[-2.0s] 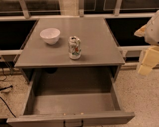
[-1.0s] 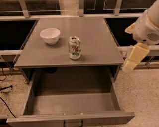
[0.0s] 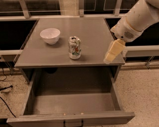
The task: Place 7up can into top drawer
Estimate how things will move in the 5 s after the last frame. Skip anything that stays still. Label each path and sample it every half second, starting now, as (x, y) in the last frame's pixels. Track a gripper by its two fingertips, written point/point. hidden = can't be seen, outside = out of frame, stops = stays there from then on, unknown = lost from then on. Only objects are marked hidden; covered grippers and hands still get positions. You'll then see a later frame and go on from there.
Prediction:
robot gripper: (107, 62)/(111, 30) (97, 60)/(102, 30) (94, 60)/(100, 30) (90, 60)/(96, 31) (85, 59)/(92, 31) (81, 59)/(88, 32) (78, 58)/(84, 33) (73, 58)/(79, 34) (69, 60)/(75, 35) (68, 57)/(73, 37) (67, 55)/(72, 38)

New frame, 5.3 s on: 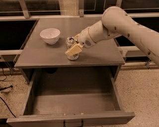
silver 7up can: (72, 48) (72, 48) (72, 44) (73, 38) (77, 39) (77, 53) (77, 59) (77, 64) (76, 71) (73, 78) (69, 82)
robot gripper: (66, 53)/(71, 40) (66, 52)/(70, 40) (66, 48)/(70, 36) (67, 42)/(71, 31) (70, 44)/(75, 31) (70, 56)/(75, 43) (69, 62)/(75, 49) (69, 66)/(74, 54) (67, 74)/(73, 61) (65, 81)/(71, 69) (62, 88)/(67, 73)

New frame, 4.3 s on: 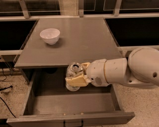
silver 7up can: (74, 77) (71, 81) (68, 83) (67, 85) (68, 85) (70, 86) (71, 88) (73, 90) (75, 93) (77, 95) (77, 95)
robot gripper: (66, 79)/(72, 67) (63, 86)/(68, 72) (62, 90)/(66, 75) (61, 92)/(65, 76) (63, 93)/(65, 77) (65, 94)/(67, 79) (67, 95)/(69, 80) (69, 97)/(71, 82) (72, 100)/(73, 85) (73, 102)/(74, 88) (73, 102)/(74, 88)

